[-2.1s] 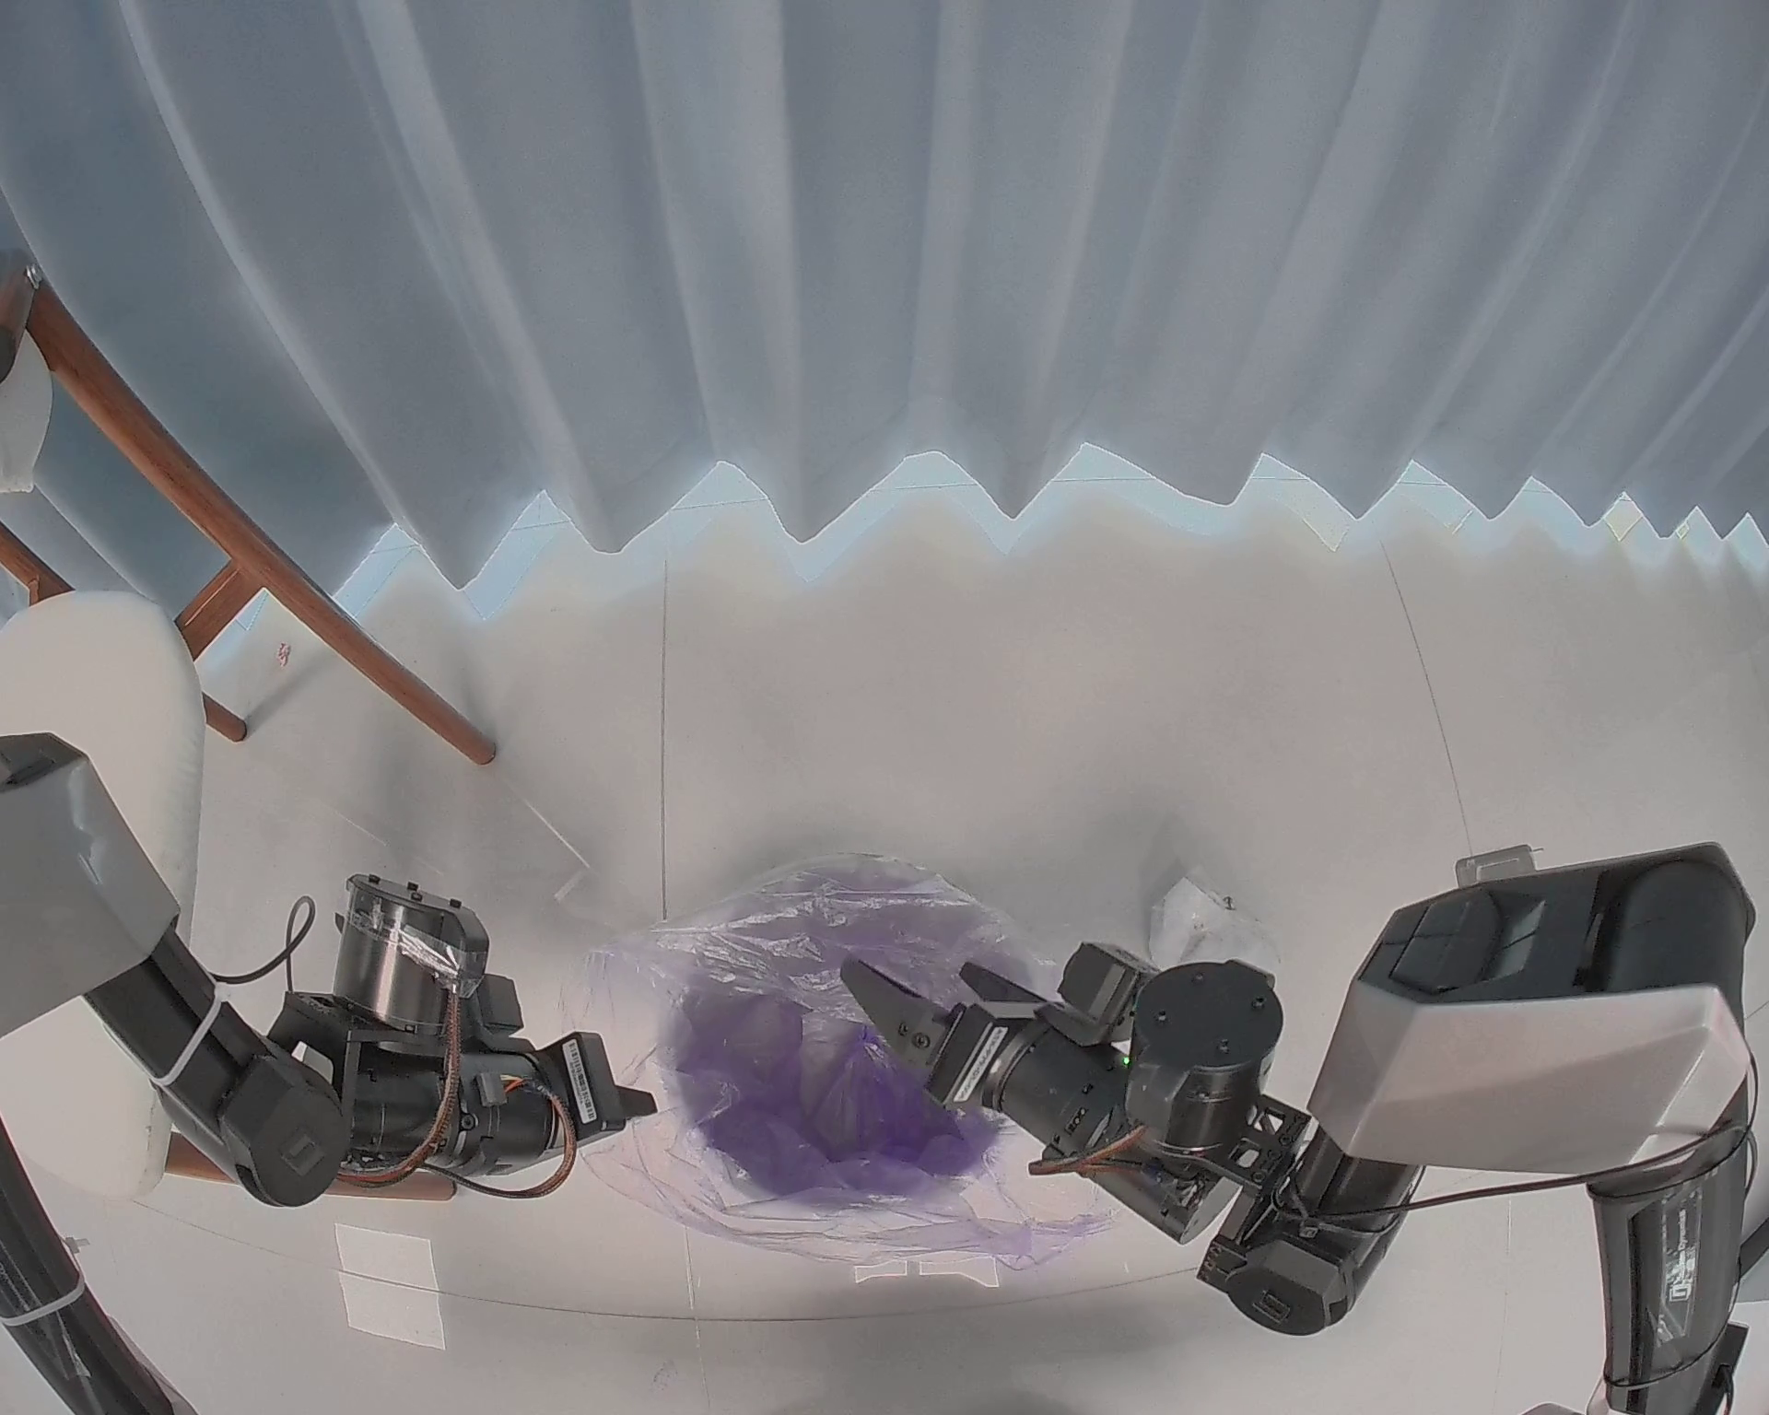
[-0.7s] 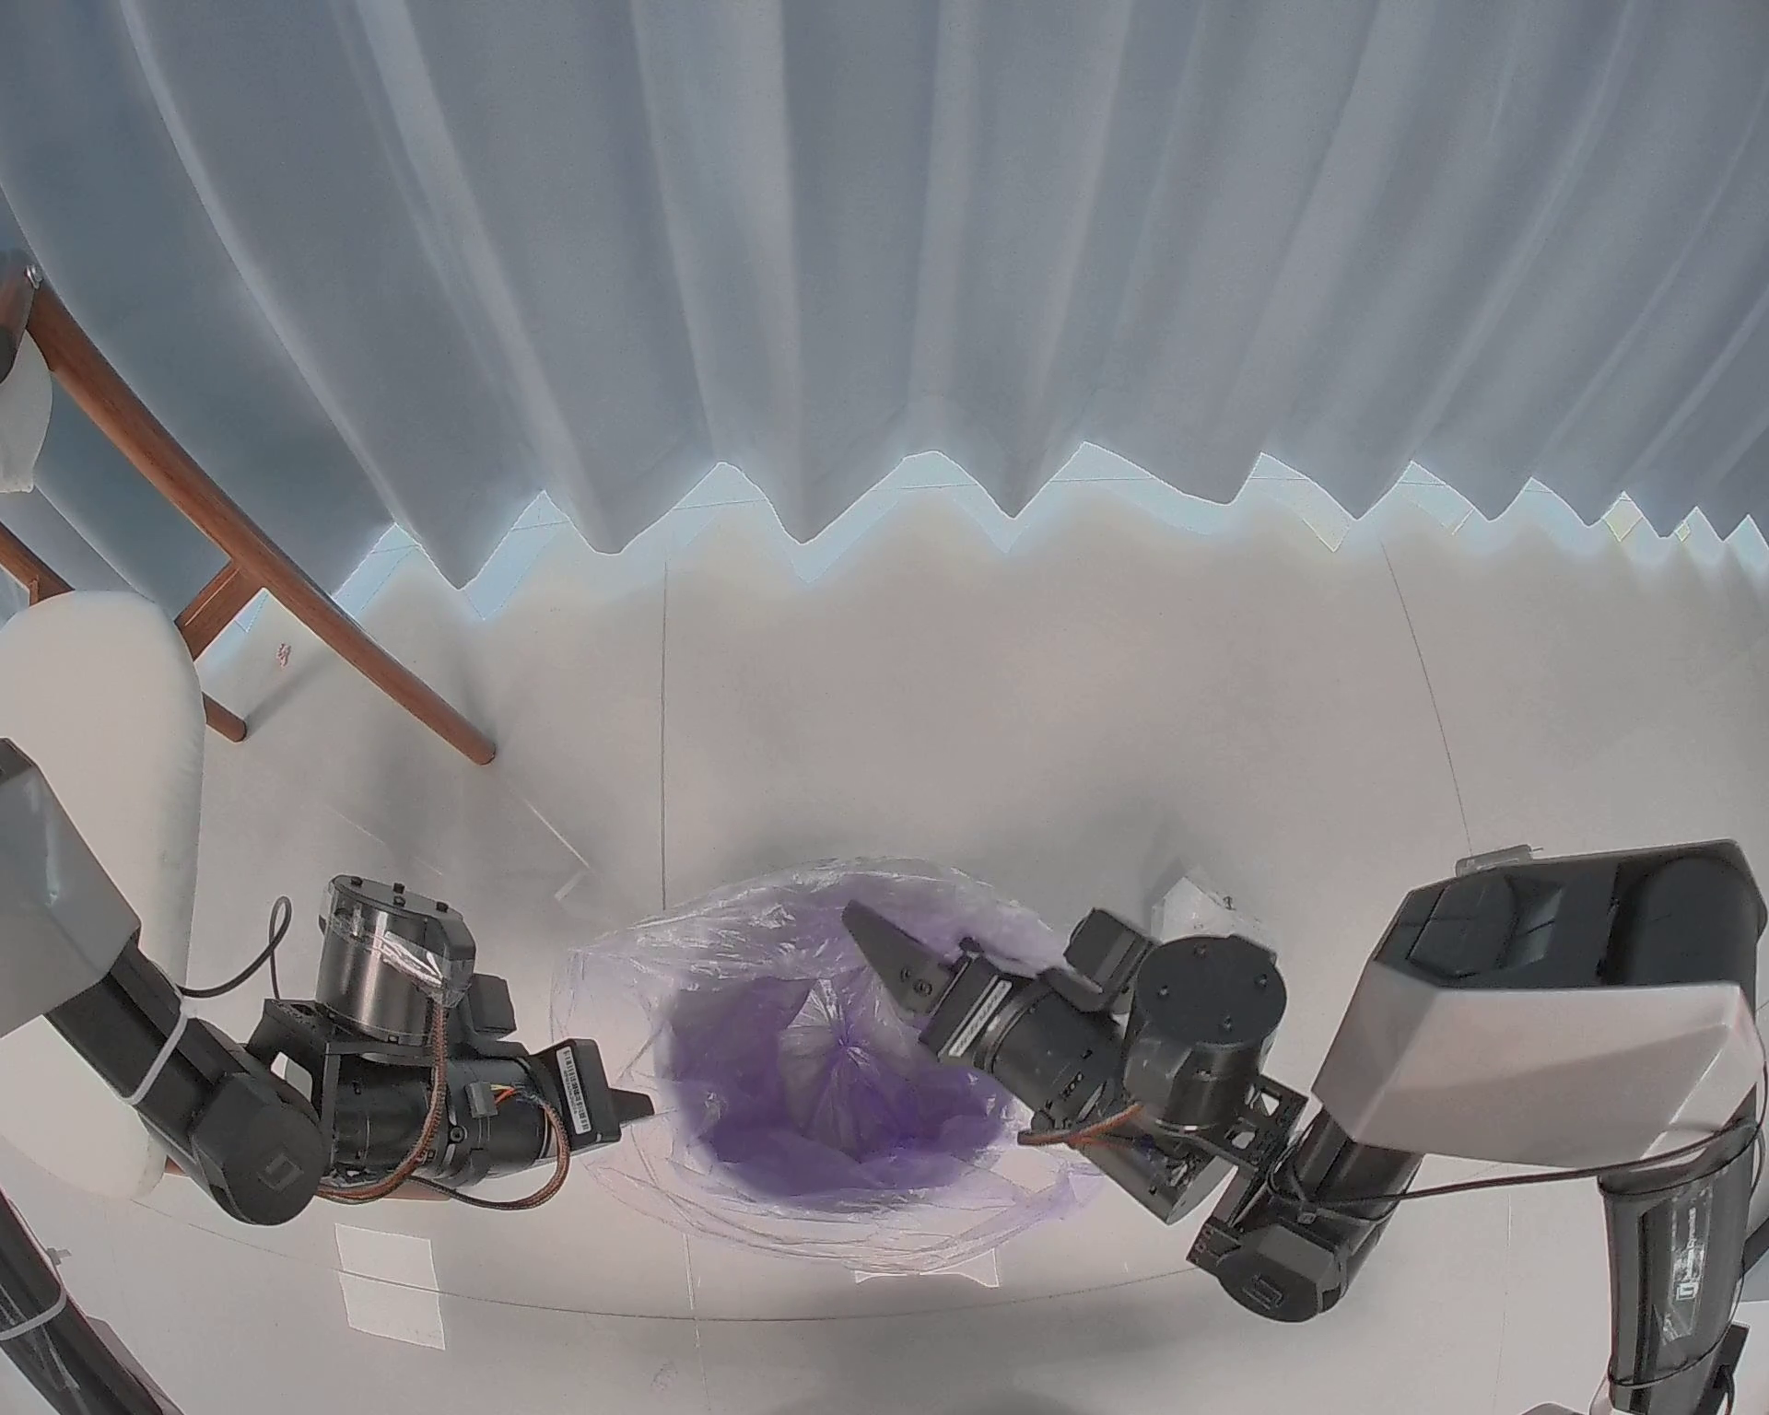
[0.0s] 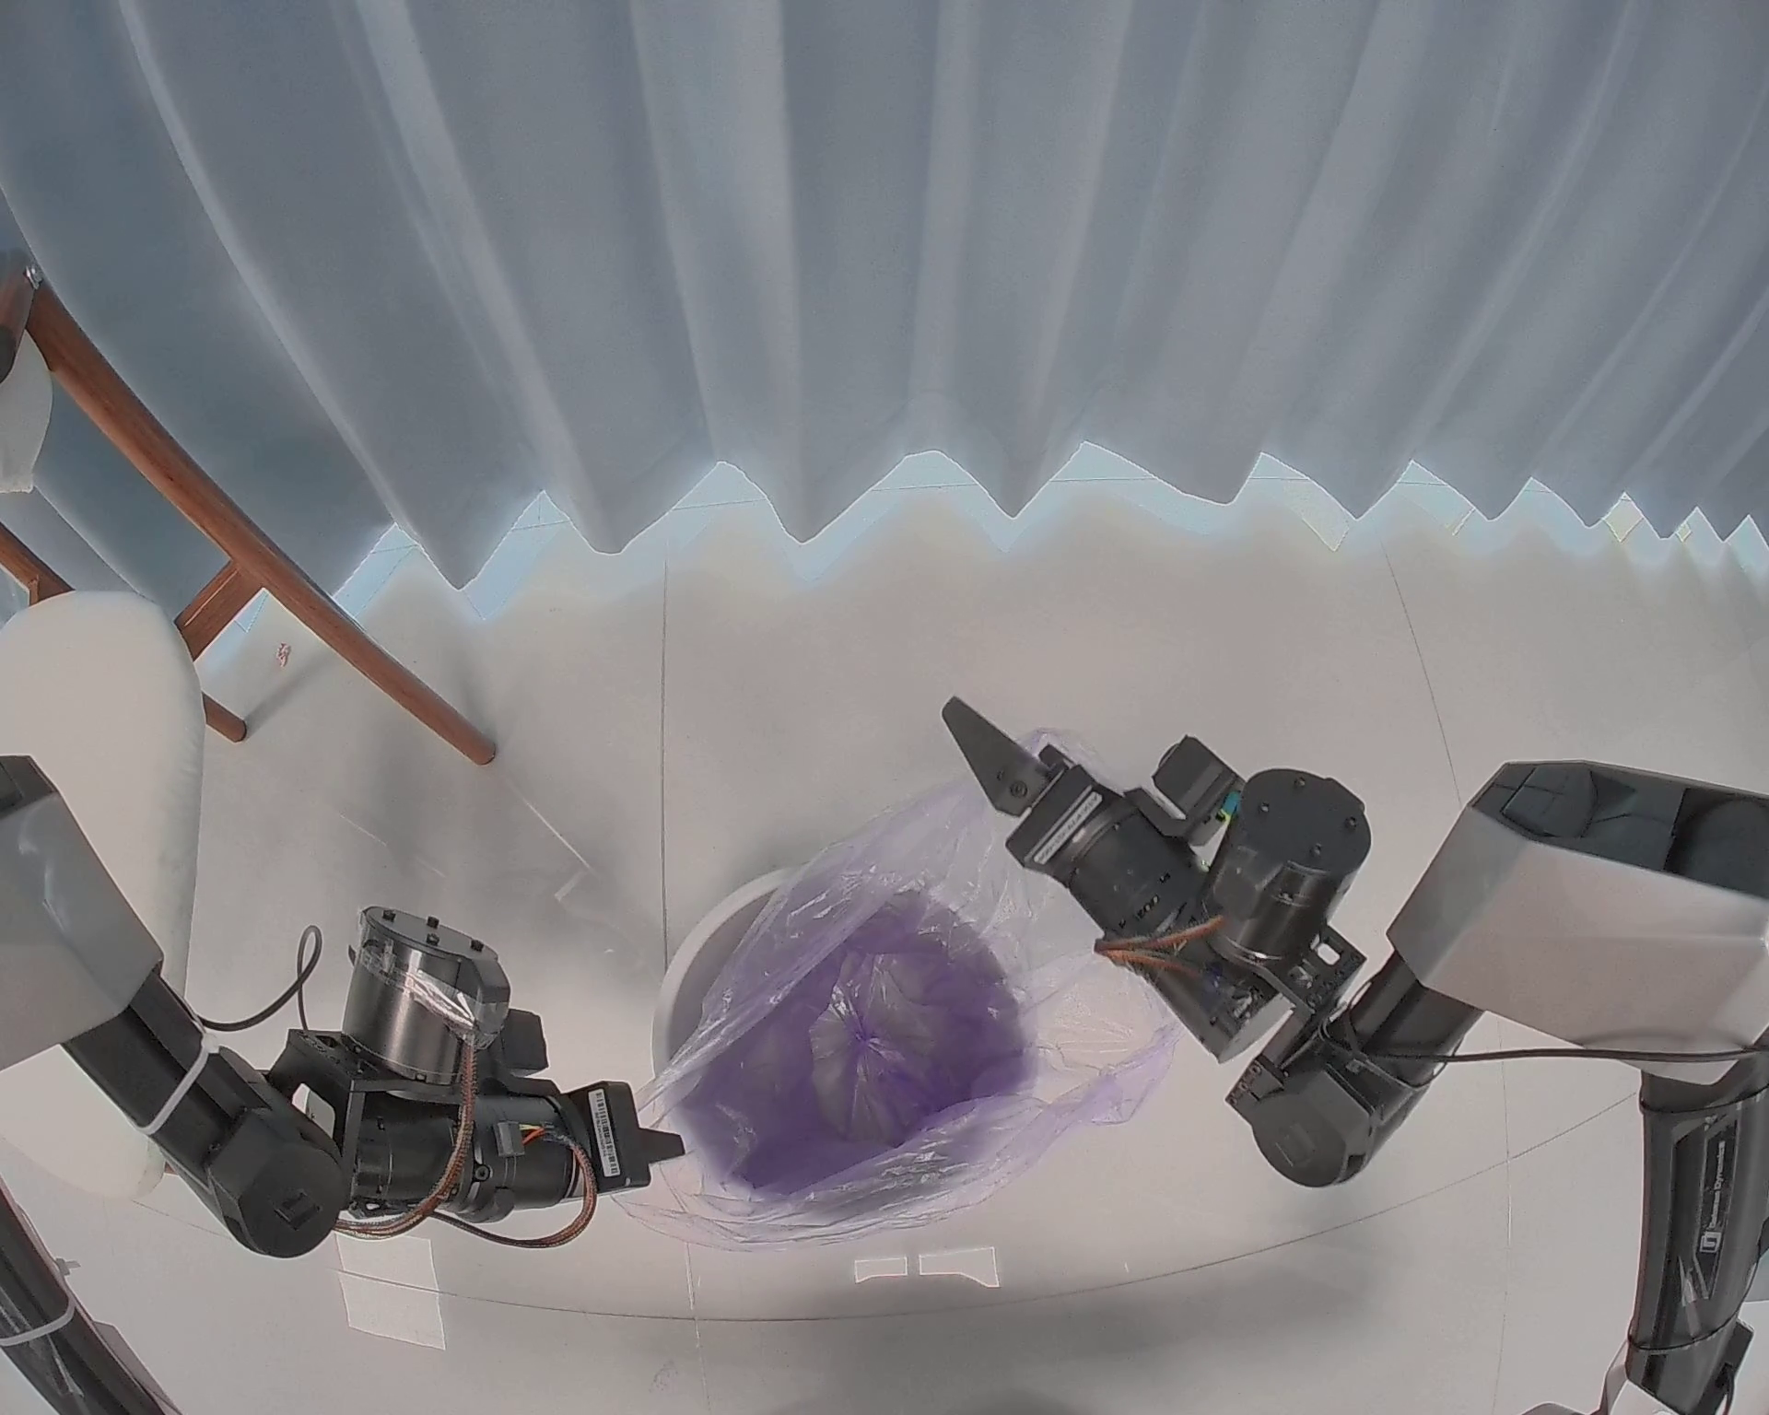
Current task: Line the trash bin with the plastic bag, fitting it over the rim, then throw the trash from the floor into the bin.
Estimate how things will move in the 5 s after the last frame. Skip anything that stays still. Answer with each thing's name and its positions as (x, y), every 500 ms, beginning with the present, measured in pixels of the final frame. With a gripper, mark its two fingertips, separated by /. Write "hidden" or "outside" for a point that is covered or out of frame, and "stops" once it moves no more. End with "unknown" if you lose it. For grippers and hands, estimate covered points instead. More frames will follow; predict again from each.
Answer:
purple plastic bag: (898, 1017) (910, 1010) (908, 1010) (893, 1018) (894, 1019) (895, 1020) (914, 996) (937, 967) (934, 915) (962, 884) (994, 831)
white trash bin: (837, 1039) (837, 1039) (837, 1039) (838, 1037) (840, 1032) (843, 1026) (874, 1028) (912, 1031) (929, 987) (965, 942) (1010, 887)
robot's left gripper: (675, 1147)/(681, 1146) (707, 1127)/(713, 1125) (721, 1124)/(728, 1122) (712, 1115)/(719, 1114) (712, 1116)/(719, 1114) (722, 1098)/(729, 1096) (715, 1026)/(722, 1024) (690, 951)/(696, 949) (690, 953)/(696, 951) (682, 971)/(716, 960) (578, 975)/(697, 925)
robot's right gripper: (954, 725)/(1045, 772) (962, 1017)/(1079, 971) (972, 965)/(1098, 919) (940, 977)/(1062, 933) (931, 995)/(1047, 954) (977, 976)/(1007, 965) (1025, 985)/(1042, 980) (1094, 952)/(1112, 950) (1115, 903)/(1132, 903) (1155, 863)/(1171, 866) (1201, 822)/(1216, 826)

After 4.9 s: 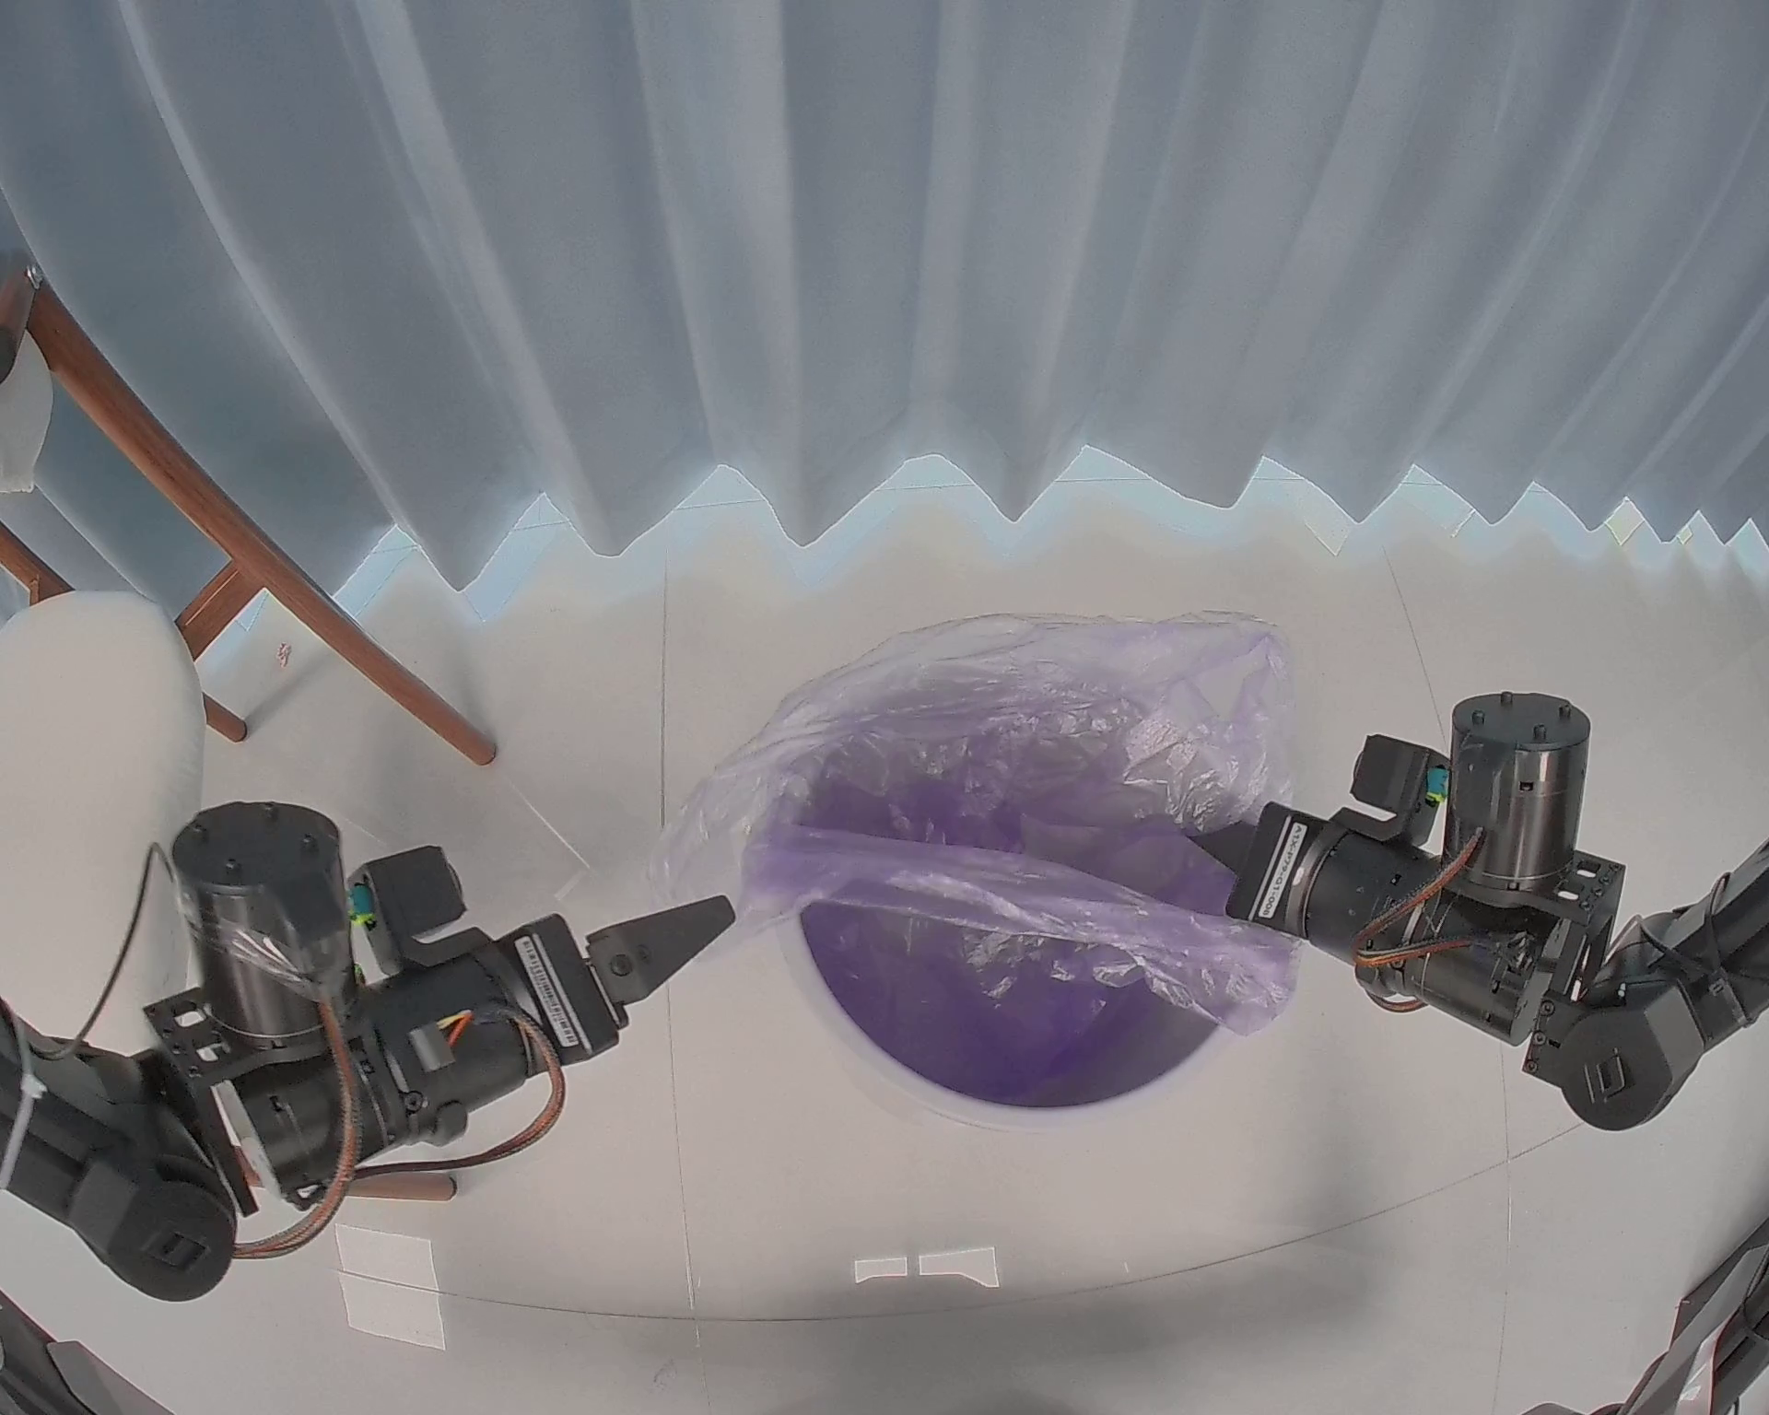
purple plastic bag: (992, 835) (1003, 815) (1002, 783) (1001, 750) (978, 759) (970, 759) (965, 755) (973, 760) (1028, 799) (1017, 868) (1006, 937)
white trash bin: (1006, 890) (1025, 876) (1019, 847) (1013, 818) (990, 835) (999, 813) (1017, 779) (1032, 744) (1039, 707) (1041, 795) (1043, 882)
robot's left gripper: (602, 961)/(721, 911) (473, 992)/(508, 884) (668, 1099)/(605, 895) (1042, 1104)/(1140, 948) (1010, 988)/(1106, 837) (1047, 874)/(1142, 728) (1035, 853)/(1041, 845) (961, 1093)/(968, 1087) (926, 1052)/(933, 1048) (844, 977)/(850, 972) (755, 1121)/(859, 1037)
robot's right gripper: (1194, 827)/(1209, 831) (1211, 821)/(1225, 826) (1194, 807)/(1209, 812) (1202, 780)/(1214, 787) (1186, 794)/(1199, 800) (1188, 791)/(1200, 798) (1188, 792)/(1200, 799) (1212, 702)/(1221, 713) (1217, 709)/(1223, 724) (1232, 736)/(1238, 751) (1232, 768)/(1240, 781)

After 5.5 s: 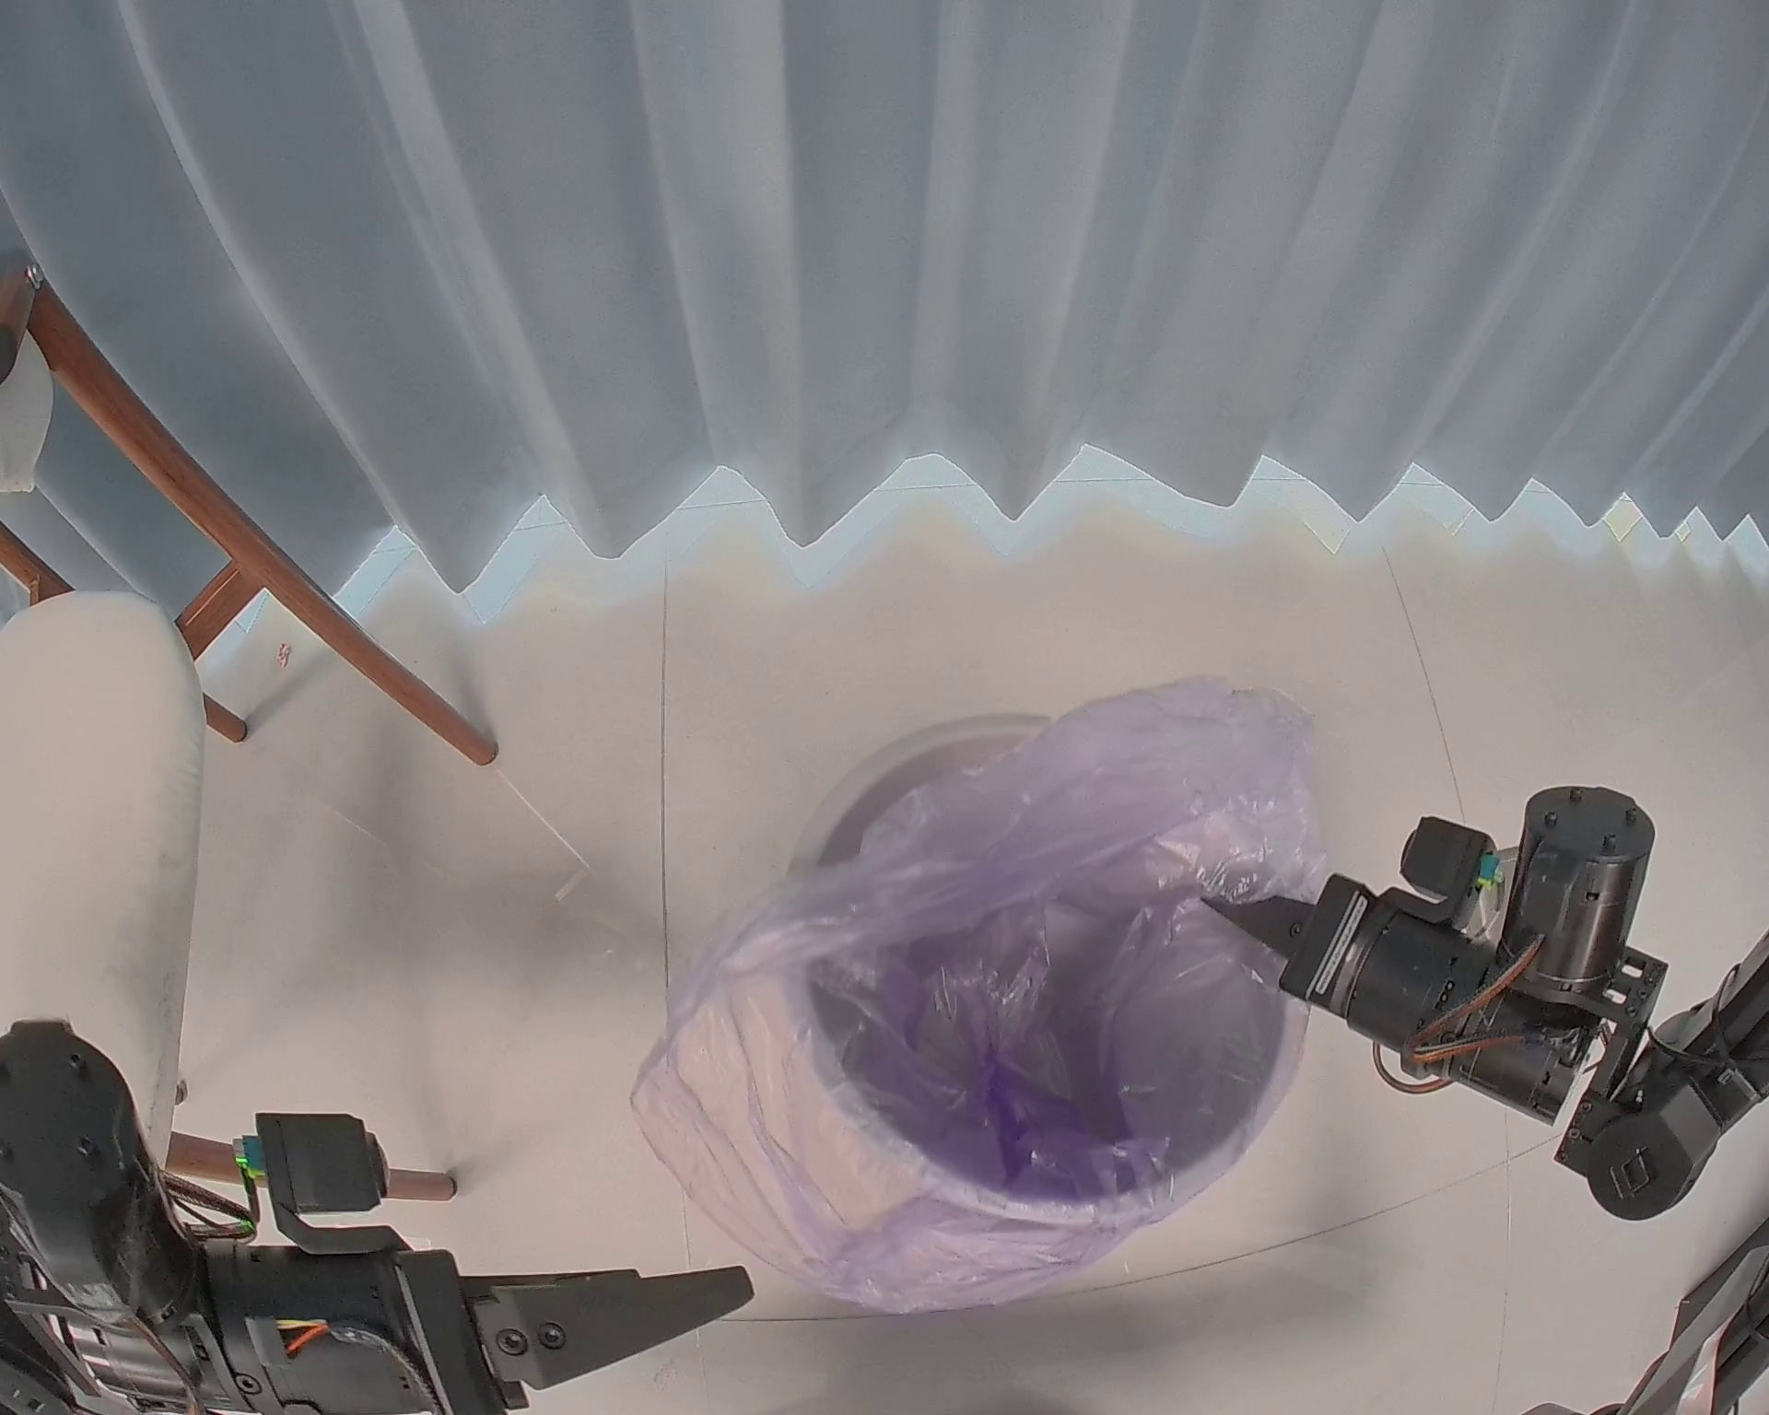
purple plastic bag: (995, 1006) (993, 1061) (990, 1117) (990, 1137) (985, 1147) (964, 1150) (962, 1137) (966, 1120) (991, 1050) (1018, 992) (1029, 1009)
white trash bin: (1045, 970) (1033, 1031) (1022, 1092) (1013, 1127) (1003, 1205) (1001, 1224) (996, 1206) (989, 1184) (1010, 1093) (1028, 1016) (1022, 1036)
robot's left gripper: (639, 1285)/(740, 1292) (631, 1167)/(764, 1142) (618, 1178)/(779, 1252) (678, 1078)/(827, 1136) (729, 1016)/(737, 1016) (682, 1011)/(689, 1010) (670, 1077)/(677, 1077) (662, 1071)/(696, 1068) (527, 1040)/(599, 955) (474, 1013)/(569, 1000) (626, 1002)/(812, 1017)
robot's right gripper: (1213, 903)/(1225, 909) (1185, 1013)/(1198, 1014) (1180, 1021)/(1194, 1023) (1178, 1025)/(1192, 1027) (1164, 1071)/(1177, 1068) (1163, 1118)/(1174, 1112) (1166, 1062)/(1173, 1059) (1175, 1027)/(1181, 1024) (1198, 960)/(1205, 961) (1216, 896)/(1230, 897) (1201, 933)/(1217, 929)

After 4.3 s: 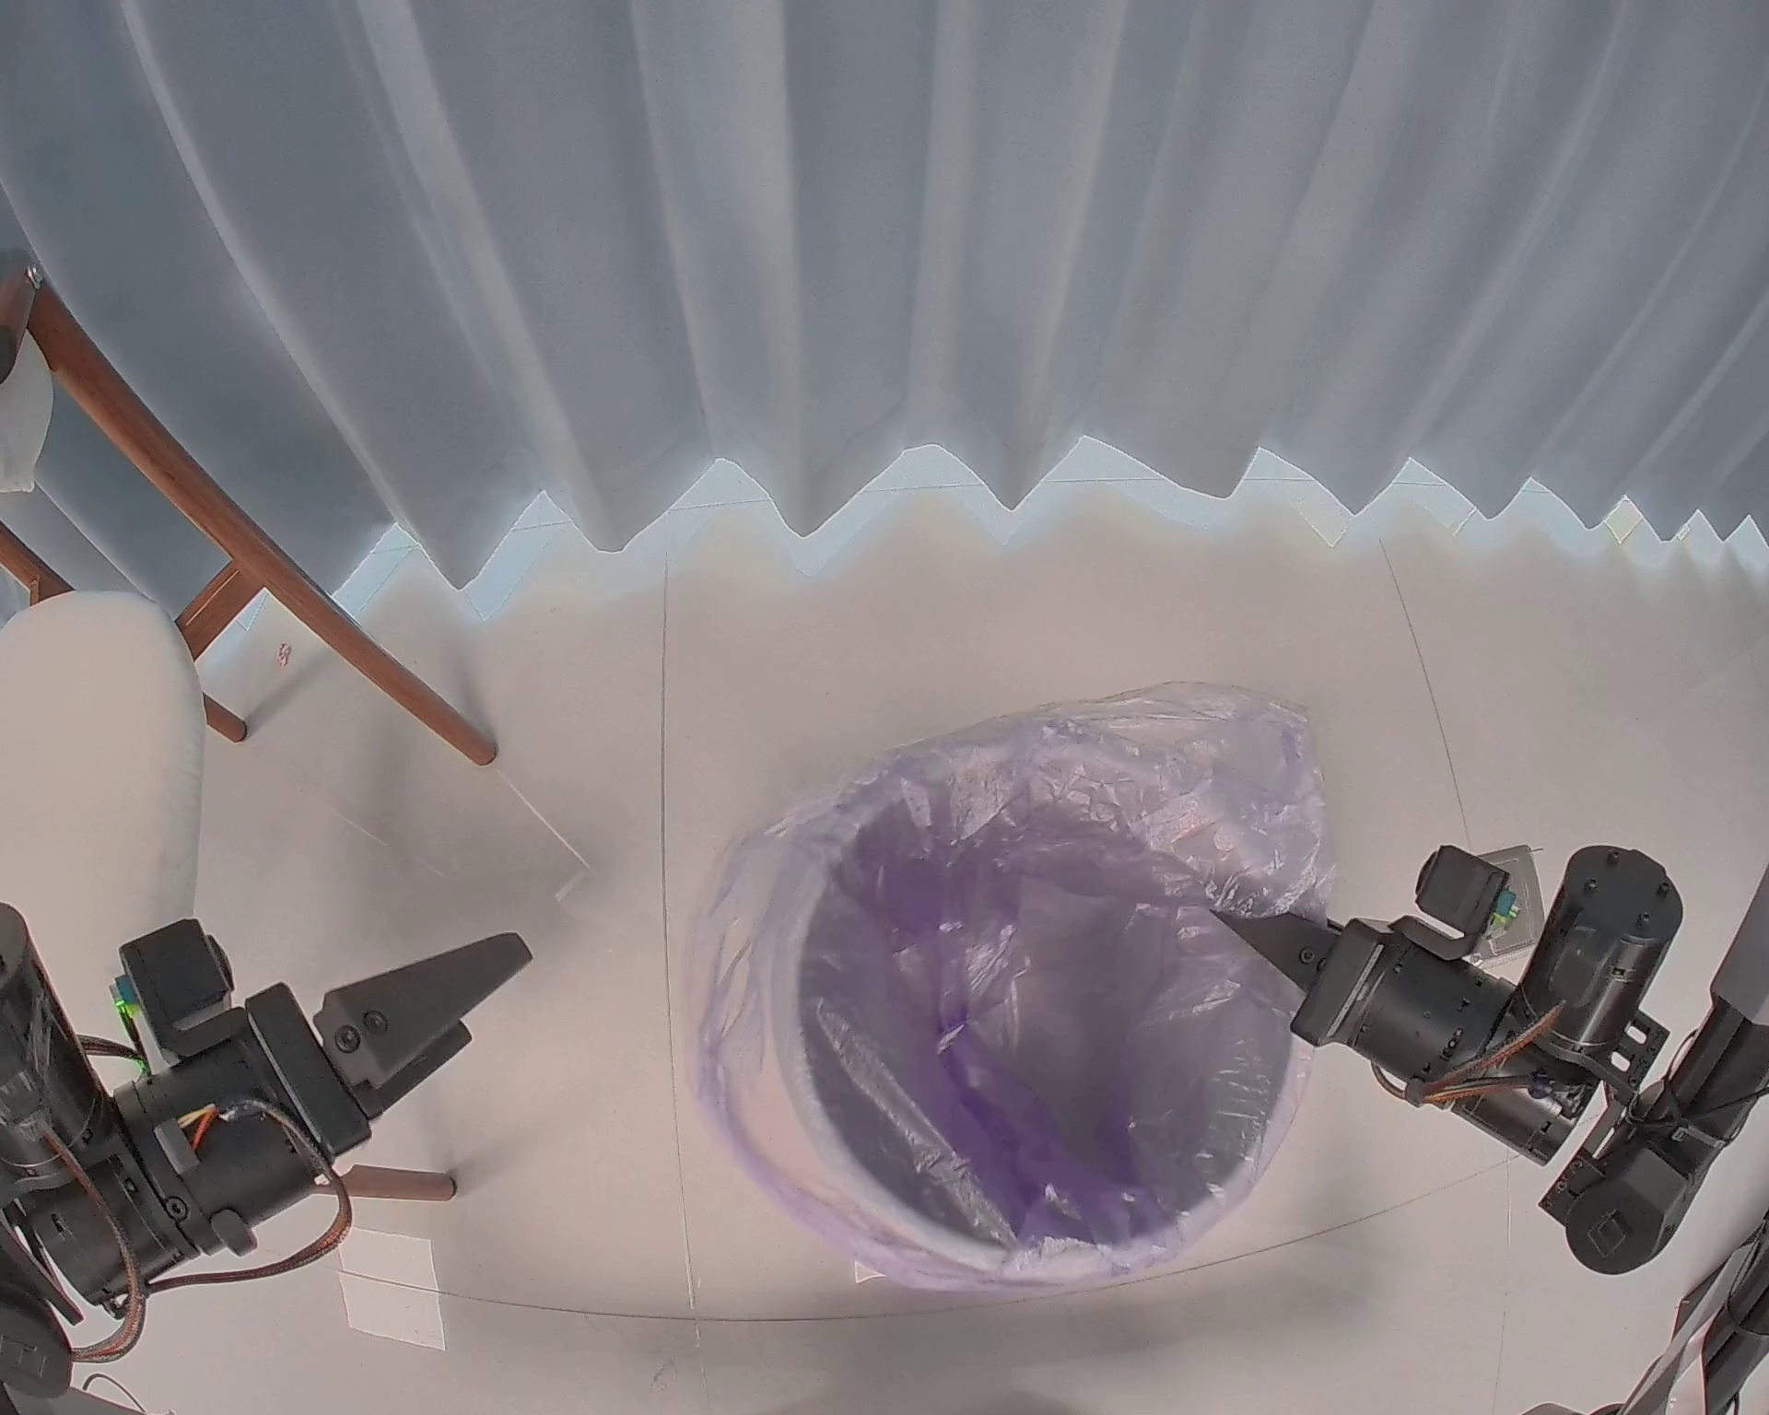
purple plastic bag: (1014, 987) (1023, 1000) (1039, 1023) (1039, 1025) (1005, 1005) (970, 984) (928, 976) (880, 976) (872, 1035) (878, 1094) (901, 1092)
white trash bin: (1034, 1011) (1020, 1023) (1025, 1056) (1025, 1058) (994, 1034) (963, 1010) (915, 1013) (855, 1035) (842, 1090) (844, 1141) (865, 1141)
robot's left gripper: (463, 1027)/(519, 958) (546, 1016)/(702, 1026) (731, 1058)/(922, 1080) (781, 1037)/(954, 1043) (872, 1034)/(898, 1033) (805, 1001)/(826, 999) (678, 968)/(698, 966) (664, 982)/(677, 983) (643, 1049)/(653, 1051) (670, 1083)/(680, 1086) (690, 1096)/(701, 1100)
robot's right gripper: (1220, 899)/(1231, 901) (1203, 919)/(1218, 916) (1200, 942)/(1217, 937) (1199, 943)/(1216, 937) (1182, 945)/(1240, 925) (1157, 970)/(1278, 927) (1184, 903)/(1268, 885) (1236, 867)/(1280, 865) (1328, 845)/(1305, 846) (1254, 925)/(1250, 914) (1218, 1000)/(1212, 971)

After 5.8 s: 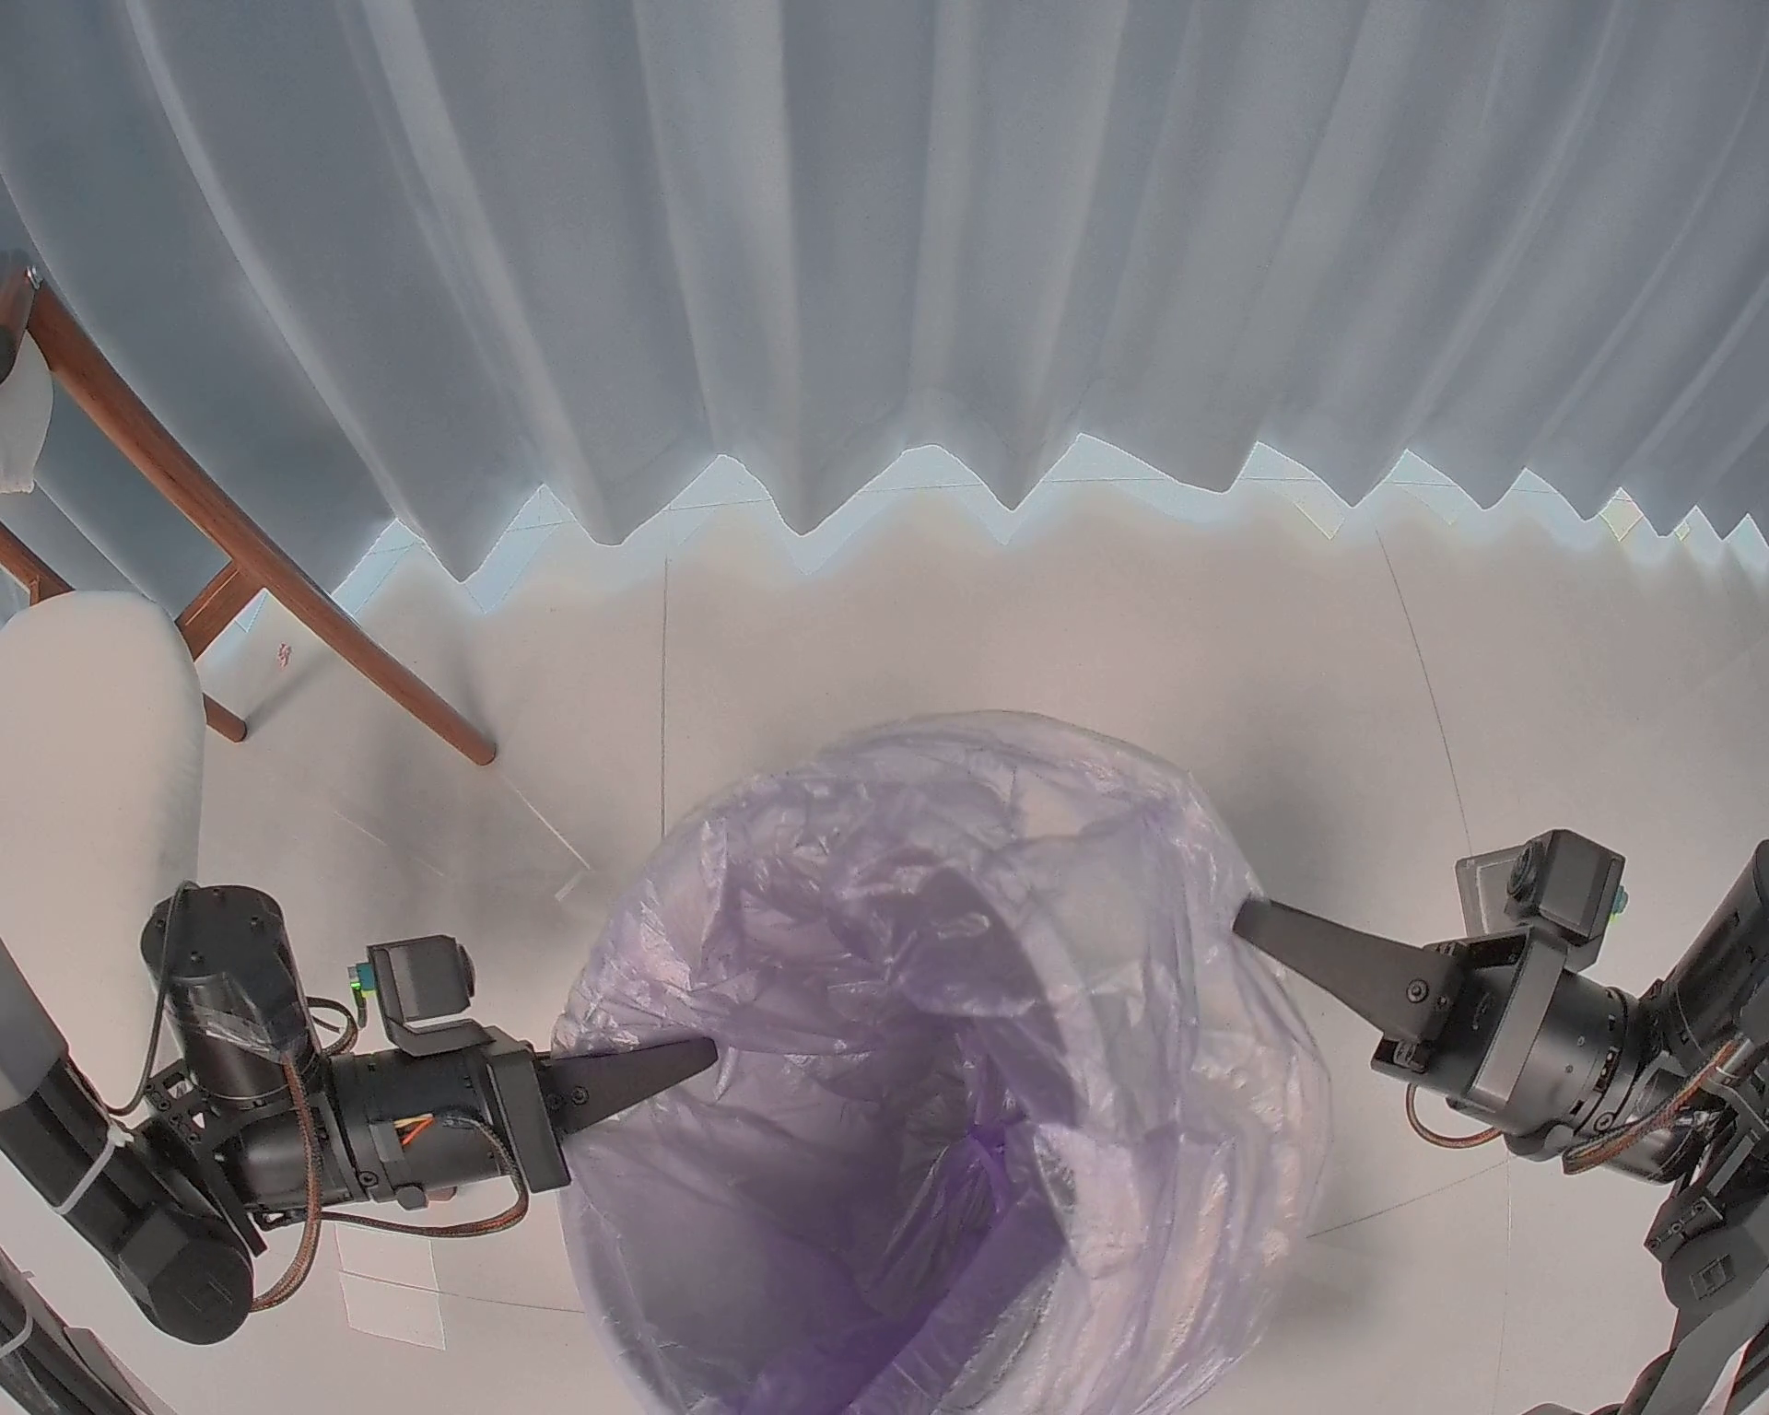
purple plastic bag: (937, 1089) (926, 1068) (904, 1004) (900, 819) (940, 699) (994, 737) (1023, 756) (991, 726) (966, 701) (960, 691) (932, 708)
white trash bin: (898, 1141) (888, 1120) (883, 1038) (908, 836) (962, 705) (1012, 737) (1041, 752) (1008, 714) (979, 691) (970, 684) (944, 708)
robot's left gripper: (699, 1048)/(708, 1050) (680, 1026)/(688, 1028) (673, 1005)/(681, 1007) (655, 778)/(661, 765) (735, 754)/(740, 739) (783, 780)/(788, 765) (804, 794)/(810, 779) (772, 762)/(777, 746) (723, 746)/(727, 729) (710, 734)/(714, 716) (708, 734)/(711, 717)
robot's right gripper: (1252, 927)/(1250, 928) (1295, 828)/(1294, 831) (1317, 764)/(1300, 812) (1353, 751)/(1298, 836) (1219, 946)/(1171, 1010) (1174, 1003)/(1132, 1061) (1163, 1017)/(1129, 1067) (1144, 1041)/(1142, 1045) (1160, 1001)/(1158, 1006) (1162, 992)/(1161, 997) (1201, 1003)/(1171, 1063)

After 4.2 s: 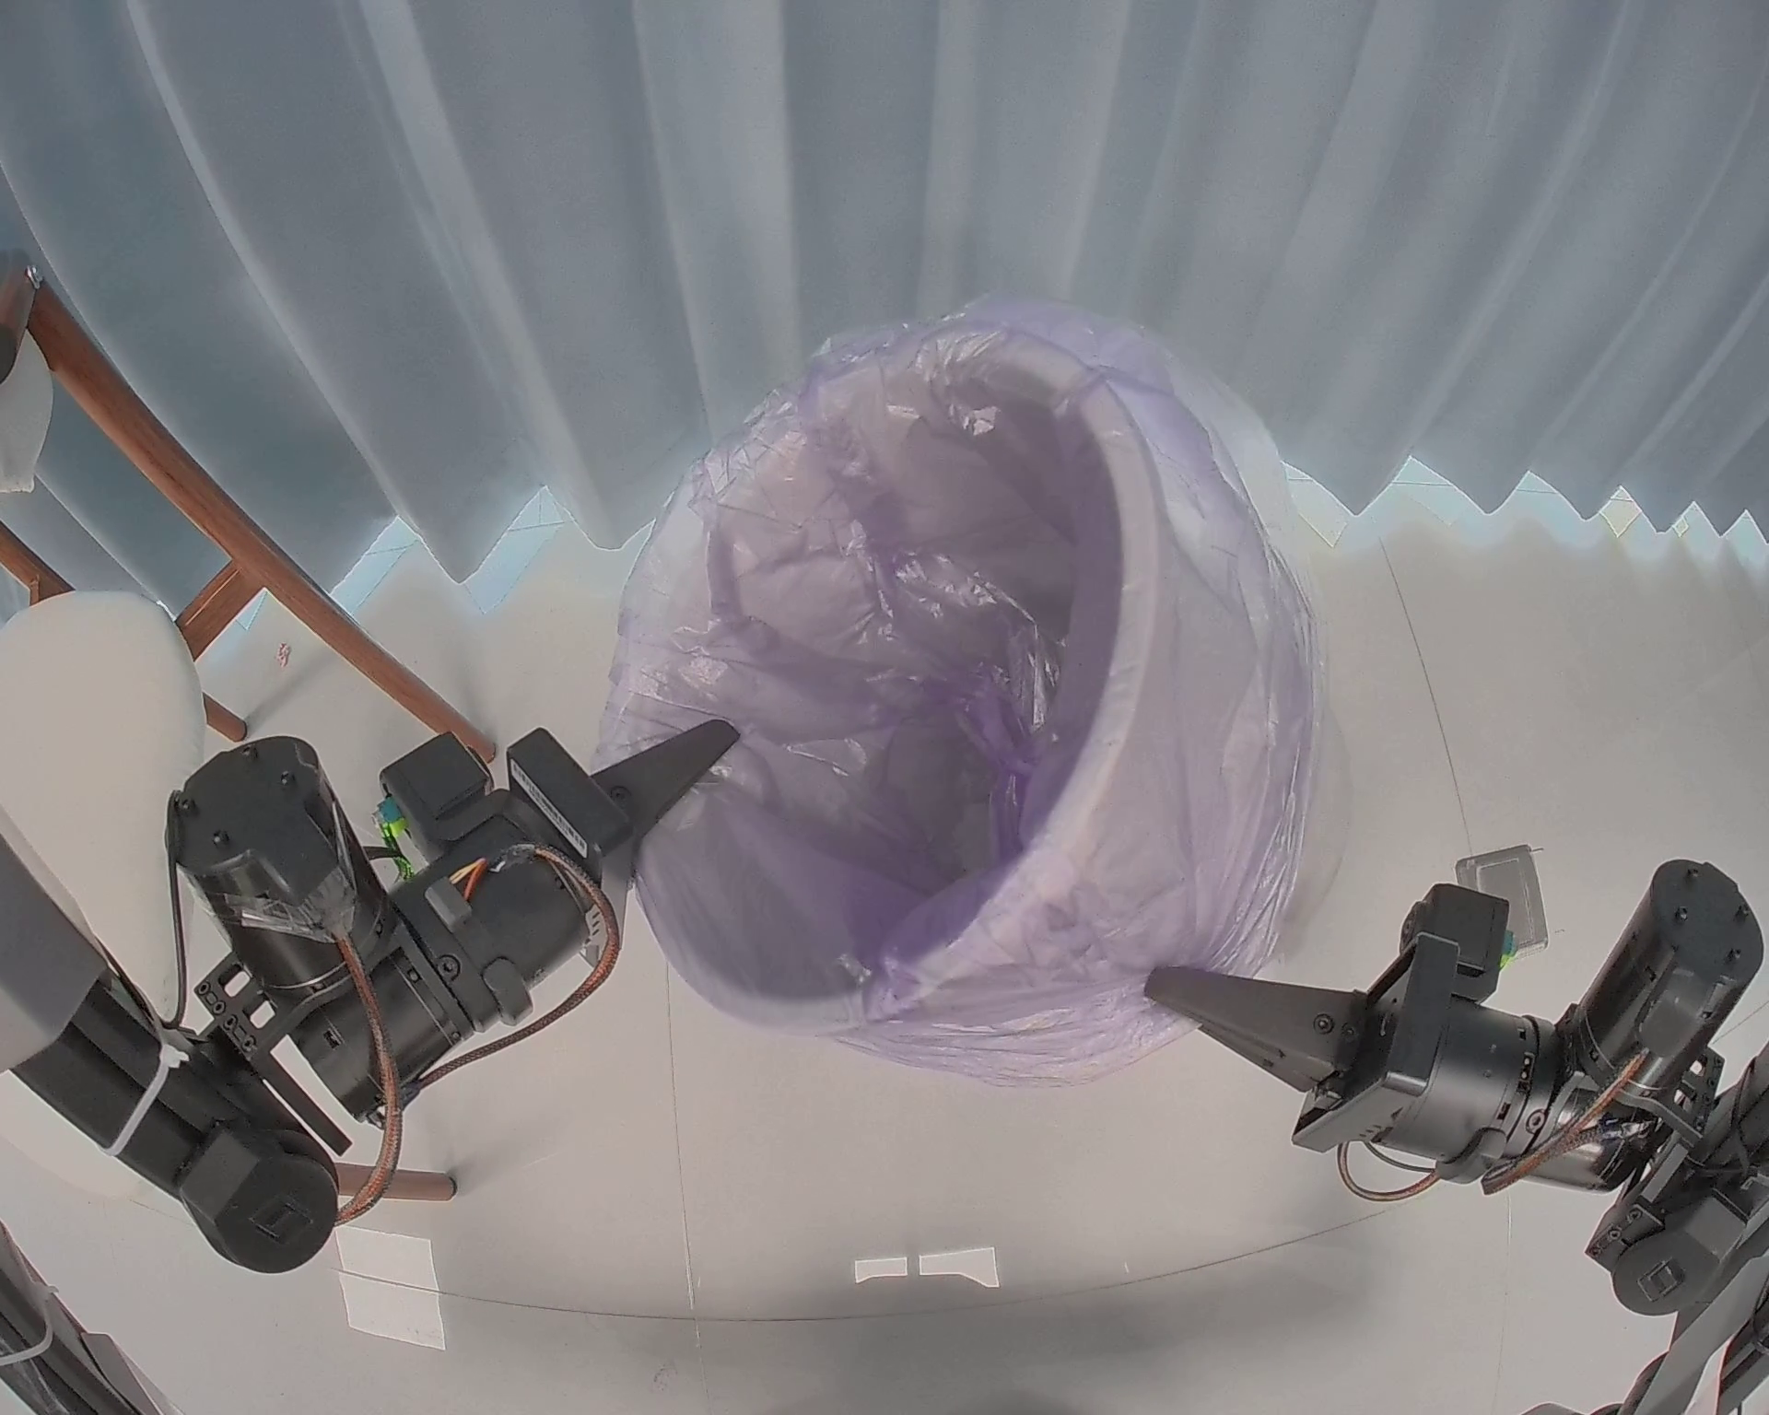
purple plastic bag: (965, 699) (958, 685) (908, 734) (849, 799) (835, 860) (821, 922) (818, 967) (830, 989) (839, 1006) (837, 1006) (818, 1004)
white trash bin: (976, 694) (966, 678) (924, 741) (874, 824) (862, 881) (850, 938) (843, 983) (843, 1008) (843, 1028) (843, 1028) (823, 1026)
robot's left gripper: (722, 749)/(726, 733) (712, 737)/(716, 720) (704, 736)/(709, 720) (653, 790)/(669, 782) (679, 893)/(694, 887) (671, 927)/(685, 921) (671, 939)/(685, 934) (644, 959)/(725, 930) (606, 948)/(722, 910) (486, 610)/(608, 547) (318, 389)/(338, 272)
robot's right gripper: (1161, 993)/(1160, 997) (1160, 983)/(1158, 990) (1256, 1075)/(1204, 1100) (1210, 951)/(1218, 1003) (1190, 892)/(1206, 955) (1173, 921)/(1199, 972) (1169, 925)/(1196, 976) (1167, 927)/(1195, 977) (1161, 927)/(1190, 977) (1132, 933)/(1181, 990) (1136, 927)/(1259, 955)

